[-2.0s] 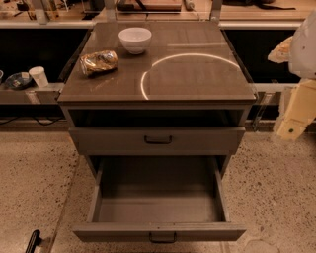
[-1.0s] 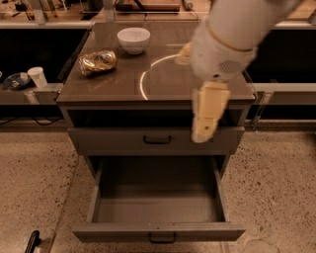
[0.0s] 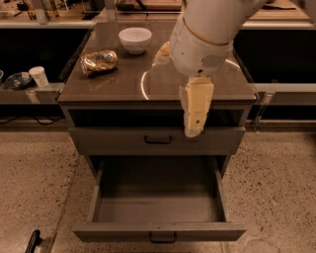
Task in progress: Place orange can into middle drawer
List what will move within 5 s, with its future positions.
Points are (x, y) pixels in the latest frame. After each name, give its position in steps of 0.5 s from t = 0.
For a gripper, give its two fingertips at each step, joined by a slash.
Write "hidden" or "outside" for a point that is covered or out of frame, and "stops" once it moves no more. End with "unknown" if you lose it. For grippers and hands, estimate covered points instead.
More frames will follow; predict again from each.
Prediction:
robot gripper: (192, 135)/(154, 62) (186, 118)/(142, 63) (176, 107)/(137, 60) (169, 100)/(134, 55) (167, 98)/(131, 52) (158, 89)/(125, 45) (150, 80)/(118, 37) (138, 70)/(113, 37) (129, 67)/(106, 37) (120, 68)/(98, 37) (113, 69)/(95, 42)

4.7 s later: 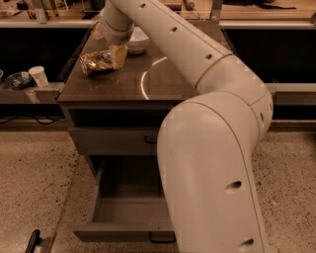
orange can: (99, 62) (98, 62) (98, 62) (98, 63) (99, 74) (100, 88) (101, 103) (120, 125) (139, 148) (157, 161) (159, 161)
robot gripper: (117, 68)/(95, 38) (112, 70)/(94, 44) (106, 71)/(93, 50) (107, 73)/(94, 53) (108, 83)/(94, 63) (111, 96)/(93, 77) (114, 109)/(93, 91) (131, 132)/(113, 114) (148, 157)/(135, 137) (164, 172)/(156, 151) (164, 172)/(157, 151)

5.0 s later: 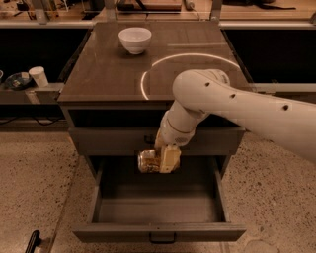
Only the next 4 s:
orange can: (159, 161) (164, 170) (171, 173) (178, 173) (185, 176) (190, 182) (185, 187) (182, 187) (182, 183)
robot gripper: (164, 172)/(157, 151) (170, 182)/(164, 161) (174, 186)/(172, 164) (178, 186)/(180, 163) (186, 189)/(188, 166) (192, 194)/(193, 173) (188, 197)/(188, 176) (184, 197)/(184, 175) (183, 193)/(184, 171)

